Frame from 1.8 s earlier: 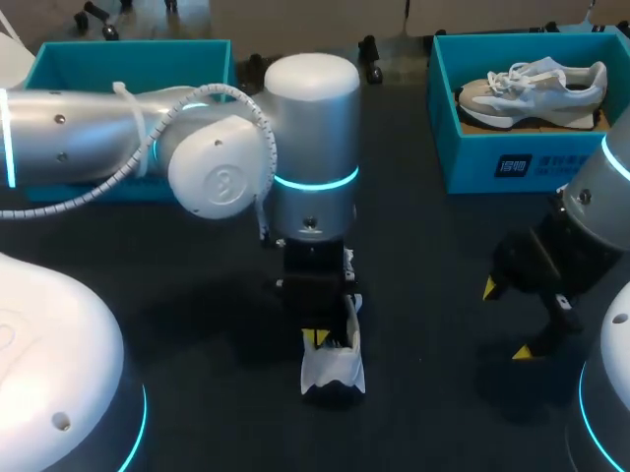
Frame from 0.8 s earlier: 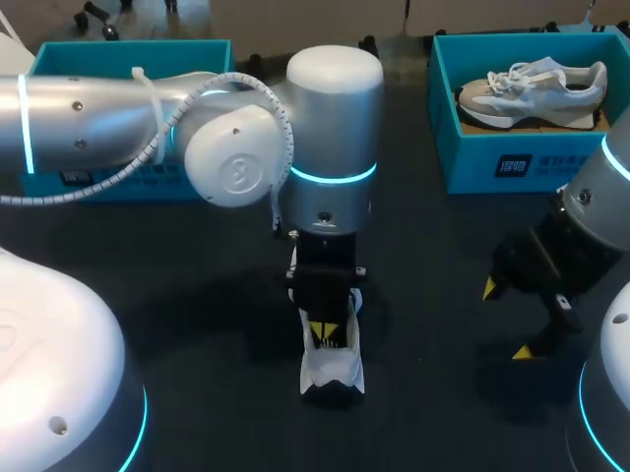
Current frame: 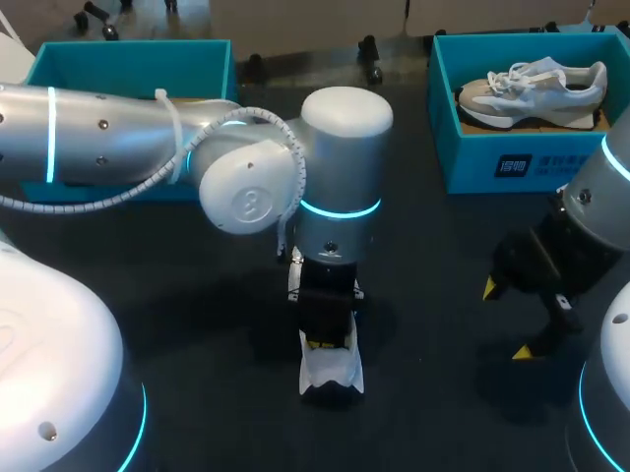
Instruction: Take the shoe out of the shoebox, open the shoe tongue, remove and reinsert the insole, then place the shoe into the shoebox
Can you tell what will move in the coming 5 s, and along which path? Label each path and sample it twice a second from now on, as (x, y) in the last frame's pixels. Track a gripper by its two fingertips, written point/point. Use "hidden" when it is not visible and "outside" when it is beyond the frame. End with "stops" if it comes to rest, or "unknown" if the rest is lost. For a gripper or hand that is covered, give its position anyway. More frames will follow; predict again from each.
robot's left gripper: (320, 352)/(319, 352) (324, 345)/(323, 345) (315, 359)/(314, 359) (330, 356)/(329, 356) (324, 358)/(323, 358) (330, 359)/(329, 359) (331, 351)/(330, 351) (324, 357)/(323, 357) (337, 350)/(336, 350) (340, 330)/(339, 330) (337, 325)/(336, 325)

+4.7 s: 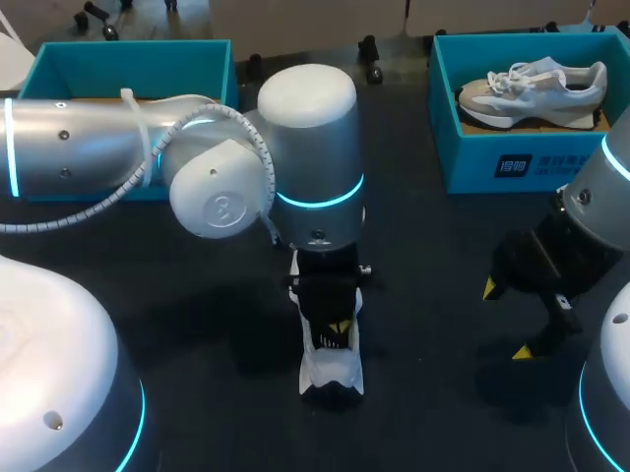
robot's left gripper: (339, 327)/(338, 327) (336, 324)/(335, 324) (349, 322)/(315, 322) (356, 319)/(302, 321) (359, 303)/(304, 306) (353, 288)/(298, 292) (347, 255)/(293, 262) (351, 217)/(296, 223) (338, 218)/(315, 221) (335, 242)/(312, 244) (325, 273)/(304, 274)

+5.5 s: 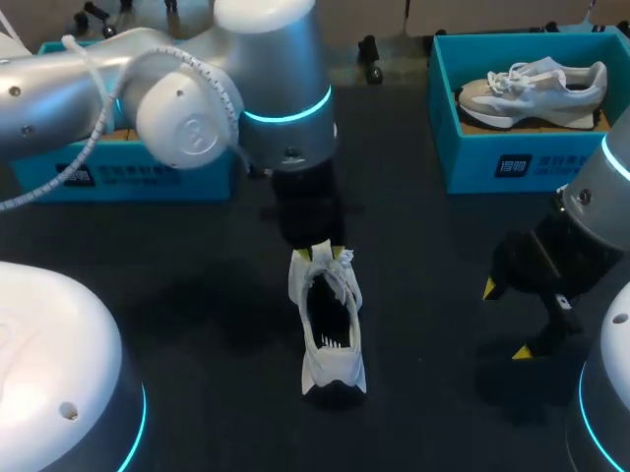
robot's left gripper: (332, 256)/(311, 258) (332, 278)/(319, 280) (324, 288)/(313, 289) (324, 309)/(312, 310) (330, 283)/(314, 286) (342, 266)/(285, 281) (334, 272)/(281, 303) (322, 271)/(290, 319) (318, 297)/(314, 351) (321, 317)/(317, 370) (328, 331)/(325, 384)

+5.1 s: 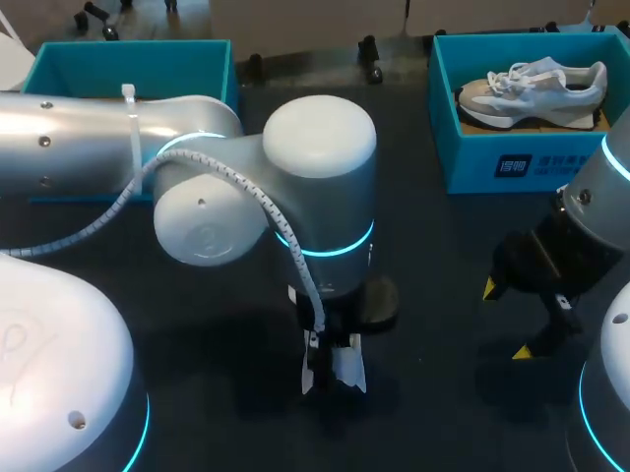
white sneaker with black logo: (329, 319) (329, 319) (329, 319) (329, 319) (328, 317) (328, 302) (332, 276) (330, 237) (304, 166) (286, 121) (270, 84)
robot's left gripper: (330, 333)/(326, 386) (332, 349)/(329, 404) (333, 358)/(333, 413) (335, 358)/(340, 413) (335, 371)/(338, 399) (336, 376)/(338, 386) (336, 356)/(335, 366) (328, 303)/(327, 312) (297, 225)/(296, 233) (249, 140)/(246, 146) (254, 135)/(252, 140)

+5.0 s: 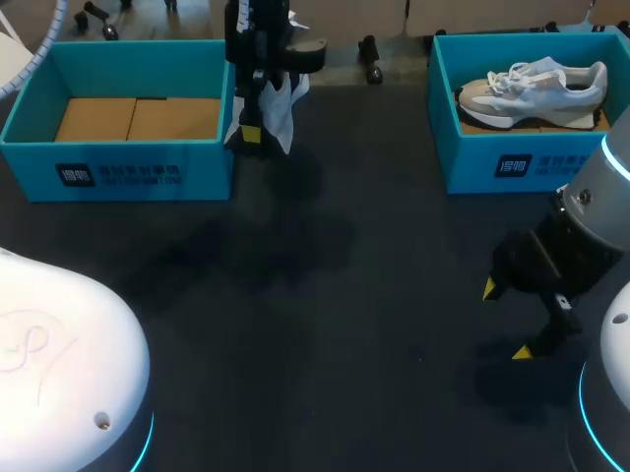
white sneaker with black logo: (270, 84) (234, 51) (198, 18) (159, 7) (143, 15) (141, 33) (140, 39) (139, 44) (138, 48) (141, 46) (132, 54)
robot's left gripper: (254, 135)/(252, 140) (229, 97)/(227, 102) (191, 49)/(190, 53) (137, 26)/(134, 30) (94, 42)/(88, 45) (76, 53)/(68, 55) (77, 50)/(68, 51) (59, 48)/(49, 47) (57, 52)/(47, 51) (61, 49)/(52, 48) (53, 52)/(43, 51)

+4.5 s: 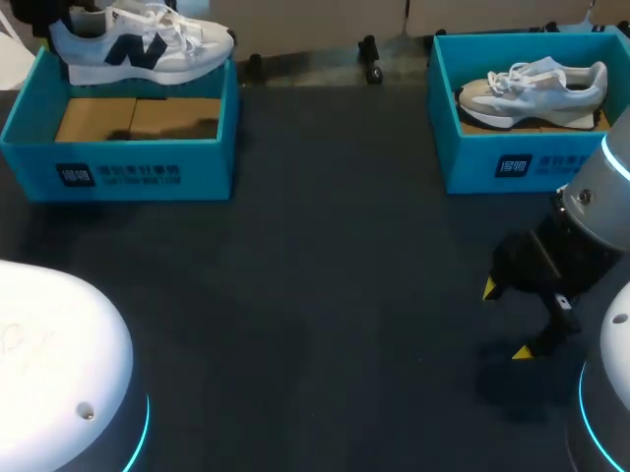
white sneaker with black logo: (141, 46) (132, 54) (123, 62) (122, 70) (120, 79) (117, 89) (117, 101) (120, 110) (124, 118) (128, 126) (130, 131)
robot's left gripper: (61, 49)/(52, 48) (53, 52)/(43, 51) (42, 62)/(33, 61) (42, 63)/(33, 61) (44, 76)/(34, 75) (36, 88)/(27, 87) (37, 102)/(27, 100) (41, 110)/(32, 109) (47, 120)/(38, 119) (54, 132)/(45, 131) (58, 137)/(50, 136)

